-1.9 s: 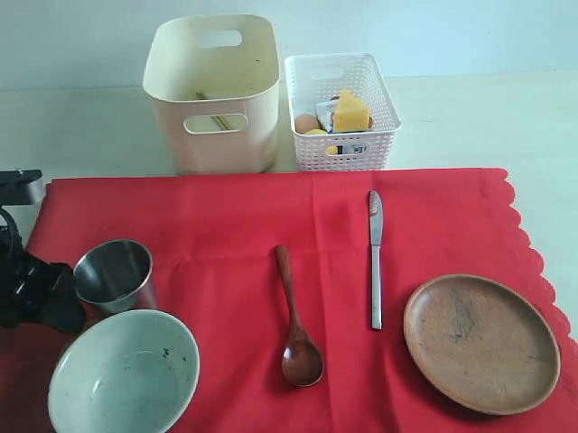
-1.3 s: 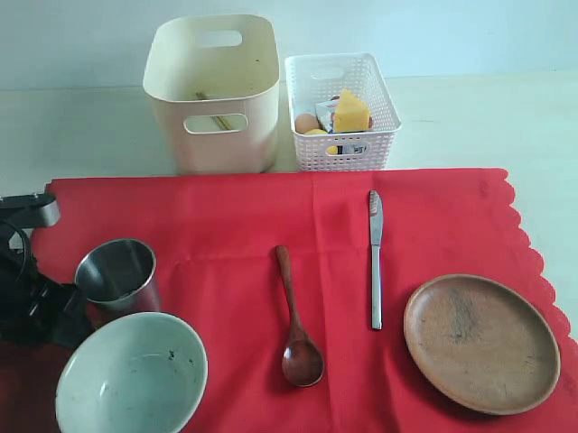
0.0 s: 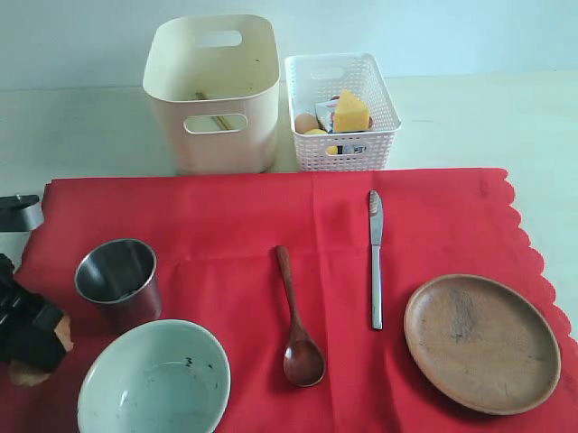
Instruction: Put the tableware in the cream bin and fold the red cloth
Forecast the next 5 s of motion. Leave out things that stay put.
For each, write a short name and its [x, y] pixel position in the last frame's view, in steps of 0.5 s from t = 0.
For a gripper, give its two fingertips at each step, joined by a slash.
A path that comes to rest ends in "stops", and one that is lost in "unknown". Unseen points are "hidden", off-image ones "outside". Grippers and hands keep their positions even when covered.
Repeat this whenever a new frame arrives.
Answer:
fried chicken piece: [41, 350] [54, 214] [68, 79] [219, 48] [314, 58] [324, 77] [319, 97] [314, 113] stops
robot's left gripper: [31, 359]/[63, 365] outside/[10, 300] [33, 82]/[65, 81] [224, 49]/[254, 52] [309, 58]/[337, 65] [330, 88]/[354, 98] [324, 86]/[357, 102] [321, 30]/[360, 53] outside/[343, 4] [255, 60]/[256, 60] [169, 81]/[169, 81]

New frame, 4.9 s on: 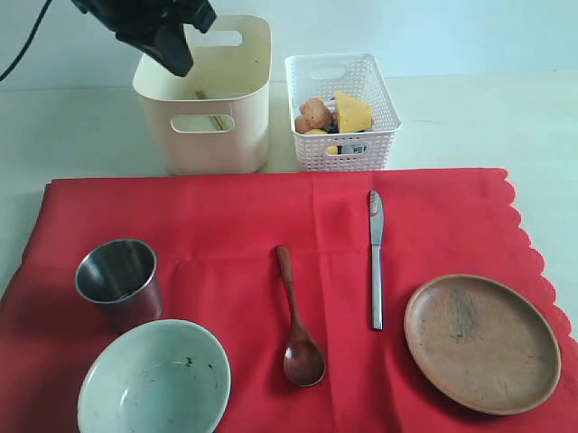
steel cup: [119, 283] [119, 283] [119, 283] [119, 283] [122, 278] [120, 215] [115, 98] [126, 5] [170, 25] [210, 74] [206, 105]
robot's left gripper: [186, 70]/[187, 70] [116, 146]/[116, 146] [87, 214]/[88, 214] [80, 245]/[115, 254] [99, 270]/[131, 278] [116, 250]/[119, 251] [103, 83]/[107, 84] outside [153, 9]/[157, 10] [205, 77]/[208, 78] [197, 77]/[218, 87]

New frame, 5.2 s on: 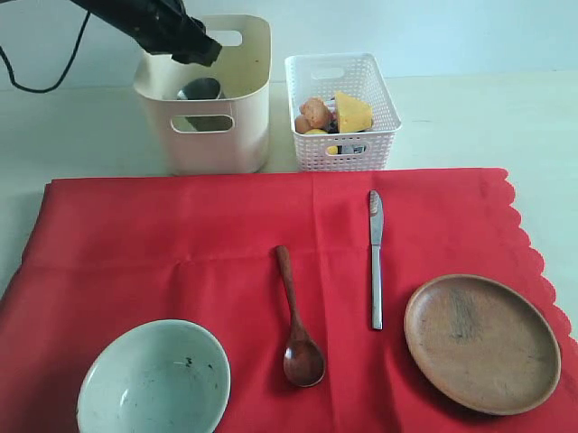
steel cup: [202, 106] [191, 113] [196, 119] [201, 124] stops
pale green bowl: [154, 385] [154, 385] [154, 385] [154, 385] [154, 385] [154, 385] [154, 385] [154, 385] [154, 385] [157, 382] [159, 351]
robot's left gripper: [192, 49]/[215, 59] [164, 19]/[189, 29] [123, 69]/[151, 75] [83, 215]/[111, 223] [88, 301]/[116, 314] [114, 314]/[146, 340] [116, 320]/[146, 349] [117, 334]/[146, 362] [125, 341]/[152, 381] [139, 346]/[142, 351] [140, 314]/[143, 318]

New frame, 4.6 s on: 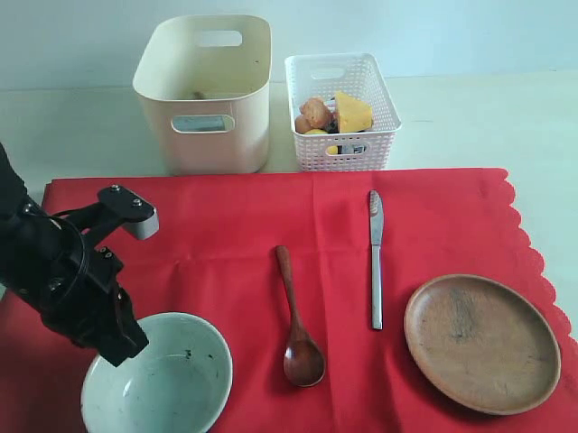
pale green bowl: [157, 381] [159, 344] [179, 174] [210, 55] [212, 27] [214, 69] [221, 94] [219, 95] [219, 96] hidden hidden
robot's left gripper: [139, 346]/[142, 351] [138, 302]/[141, 306] [145, 156]/[149, 159] [173, 5]/[178, 9] outside [180, 52]/[187, 55] [164, 16]/[196, 31] outside/[196, 11] [190, 82]/[221, 82] [231, 192]/[272, 207] [280, 260]/[321, 273]

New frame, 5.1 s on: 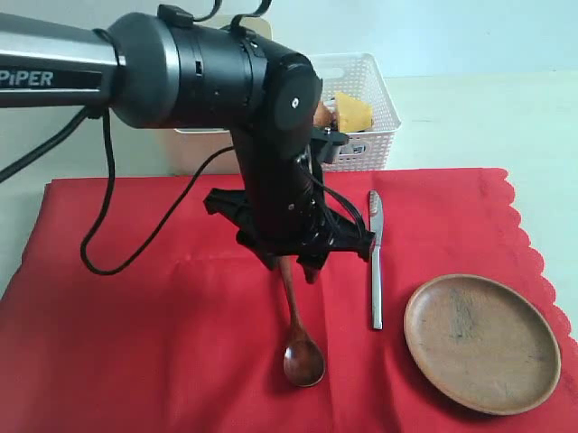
wooden spoon: [298, 328] [298, 328] [290, 328] [280, 256] [208, 100] [90, 18] [88, 4] [145, 6] [201, 51] [245, 90] hidden
robot's left gripper: [278, 264]/[320, 278] [271, 285]/[312, 295] [271, 301]/[300, 309] [291, 236]/[303, 239] [217, 77]/[230, 80] outside outside outside [207, 7]/[216, 6] [201, 35]/[230, 33] outside

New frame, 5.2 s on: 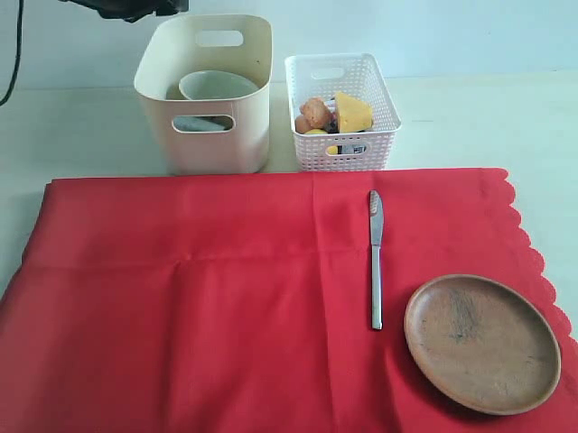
silver table knife: [376, 259] [376, 259] [376, 259] [376, 259] [376, 259] [376, 259] [376, 259] [376, 259] [376, 259] [371, 260] [364, 261]
robot's left gripper: [154, 7]/[191, 5] [120, 64]/[162, 64] [207, 103]/[249, 111] [286, 176]/[329, 189] [331, 254]/[373, 265] [351, 253]/[393, 263] [366, 272]/[406, 285] [356, 279]/[396, 291] [358, 273]/[397, 286] [352, 274]/[390, 288] [342, 278]/[380, 293]

